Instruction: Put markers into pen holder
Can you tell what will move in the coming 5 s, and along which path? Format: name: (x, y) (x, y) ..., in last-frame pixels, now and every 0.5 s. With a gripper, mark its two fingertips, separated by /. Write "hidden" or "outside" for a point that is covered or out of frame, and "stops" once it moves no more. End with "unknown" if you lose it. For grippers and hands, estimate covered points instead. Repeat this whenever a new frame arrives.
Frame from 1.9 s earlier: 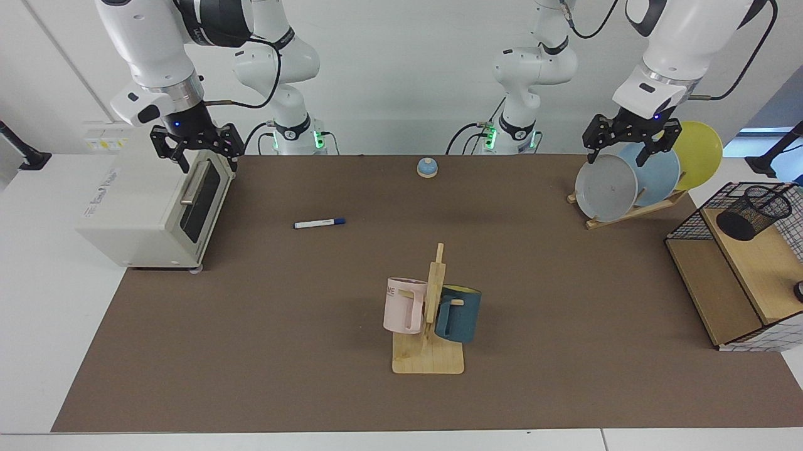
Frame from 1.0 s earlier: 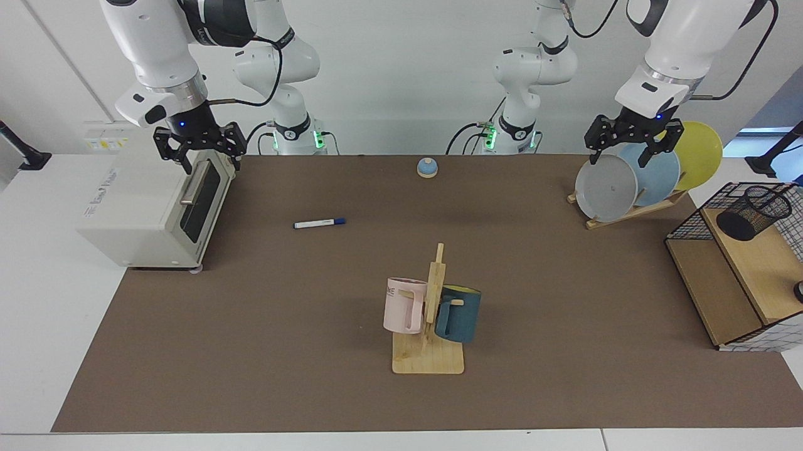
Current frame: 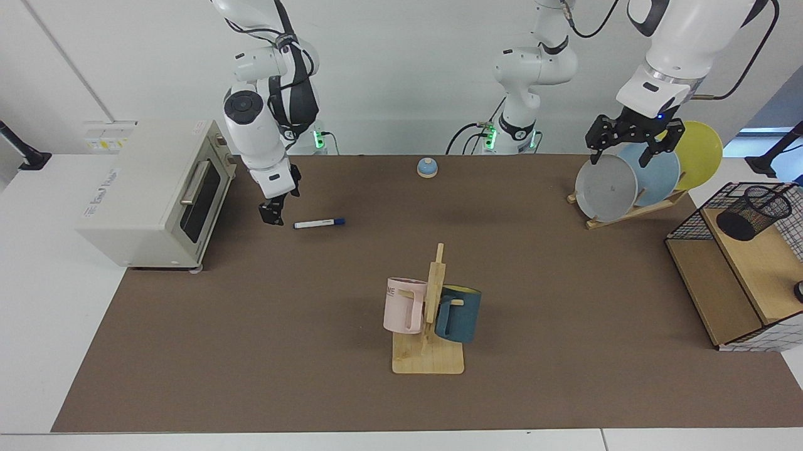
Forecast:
white marker with blue cap: (319, 223) (319, 223) (319, 223) (319, 223) (319, 223) (319, 223) (330, 220) (381, 217) (441, 204) (480, 184) (499, 171)
robot's left gripper: (595, 162)/(641, 164) (590, 165)/(635, 168) (586, 170)/(630, 173) (585, 171)/(628, 174) (583, 172)/(627, 174) (583, 172)/(626, 175) (582, 173)/(625, 175) (580, 172)/(623, 176) (573, 168)/(612, 190) (571, 177)/(594, 206) (543, 181)/(544, 209)
robot's right gripper: (281, 224)/(296, 197) (286, 232)/(298, 207) (289, 232)/(300, 208) (293, 232)/(304, 210) (295, 230)/(304, 211) (298, 225)/(302, 217) (301, 223)/(303, 219) (352, 223)/(355, 218) (416, 210)/(418, 205) (452, 191)/(454, 186) (472, 174)/(475, 169)

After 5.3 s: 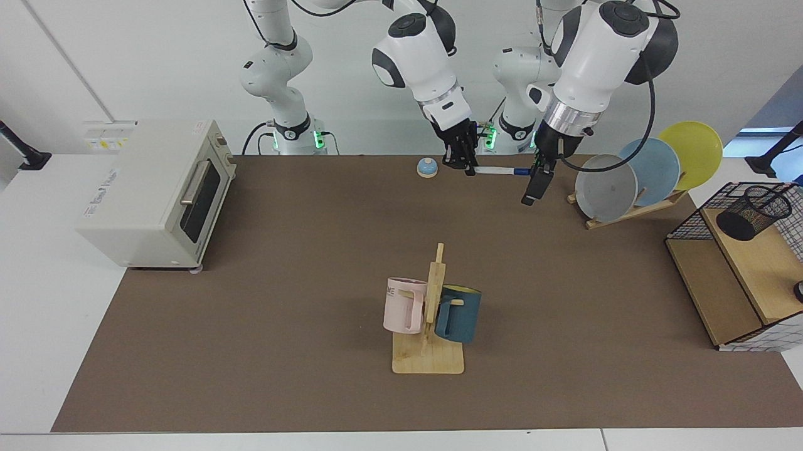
white marker with blue cap: (499, 170) (499, 170) (499, 170) (499, 168) (502, 169) (556, 182) (643, 182) (729, 161) (778, 153) (799, 175) (793, 180)
robot's left gripper: (533, 176)/(526, 203) (534, 165)/(522, 192) (526, 171)/(520, 185) (521, 169)/(518, 175) (526, 170)/(524, 175) (582, 177)/(583, 183) (670, 168)/(673, 174) (764, 137)/(770, 143) outside outside outside
robot's right gripper: (472, 174)/(474, 170) (472, 174)/(474, 170) (472, 175)/(474, 170) (472, 174)/(475, 169) (465, 182)/(474, 165) (427, 202)/(448, 175) (336, 193)/(367, 169) (275, 170)/(312, 149) (214, 150)/(257, 138) (213, 153)/(256, 146) (192, 154)/(236, 149)

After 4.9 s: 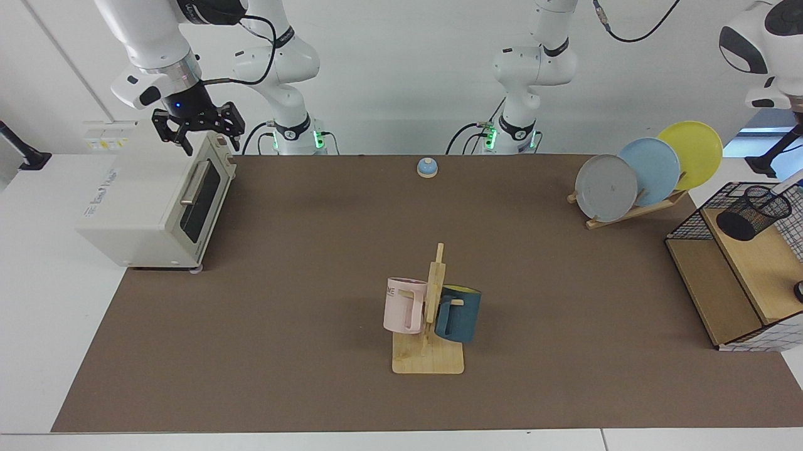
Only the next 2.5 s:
white marker with blue cap: (795, 178) (783, 190) (768, 204) stops
robot's left gripper: outside outside outside (691, 184)/(735, 206) (575, 197)/(619, 210) (574, 199)/(618, 209)

